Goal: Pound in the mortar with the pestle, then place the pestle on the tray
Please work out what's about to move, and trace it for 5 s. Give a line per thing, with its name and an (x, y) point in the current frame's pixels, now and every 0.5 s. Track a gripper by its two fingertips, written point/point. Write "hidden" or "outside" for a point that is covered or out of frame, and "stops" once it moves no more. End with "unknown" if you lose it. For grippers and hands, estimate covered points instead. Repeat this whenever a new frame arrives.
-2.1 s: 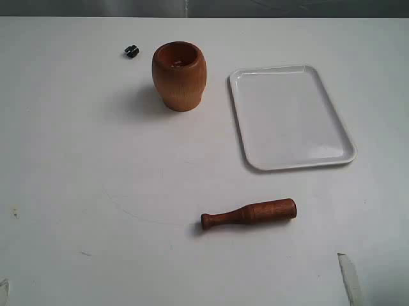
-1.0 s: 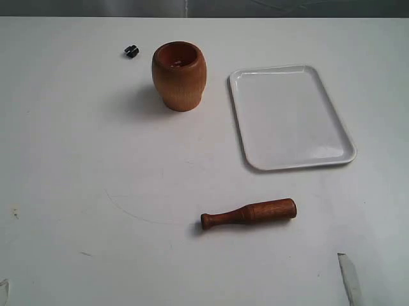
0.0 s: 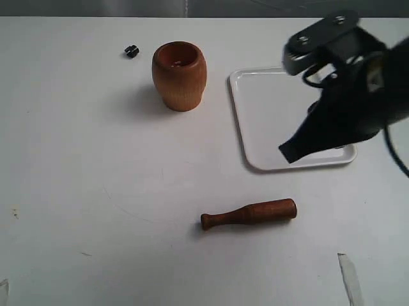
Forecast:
brown wooden pestle: (251, 214) (251, 214) (251, 214) (241, 201) (229, 186) (177, 83) (173, 43) (175, 39) (172, 37) (172, 27) (172, 15)
robot's right gripper: (309, 134)/(309, 134) (239, 194)/(248, 165) (225, 247)/(225, 194) (220, 248)/(221, 199) (227, 215)/(227, 199) (148, 55)/(163, 39) outside (164, 31)/(176, 26) (159, 19)/(171, 12) outside (155, 35)/(167, 28)

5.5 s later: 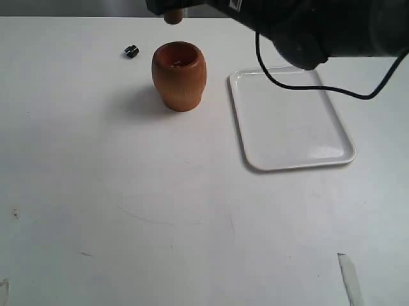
brown wooden pestle: (173, 3) (207, 5) (241, 8) (307, 71) (300, 113) (283, 110) (275, 116) (267, 120) (257, 125) (253, 126) (253, 126)
robot's right gripper: outside (158, 27)/(169, 20) outside (289, 57)/(304, 51) (283, 101)/(295, 97) (261, 96)/(306, 82) (272, 44)/(328, 33) (373, 59)/(381, 58) outside outside outside

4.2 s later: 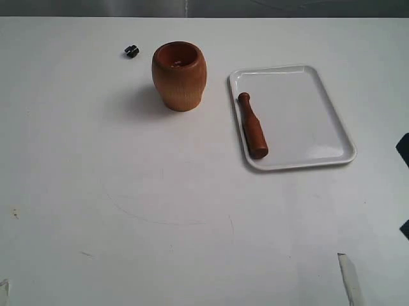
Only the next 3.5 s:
robot's right gripper: (408, 139)/(408, 139) outside outside outside outside outside stops

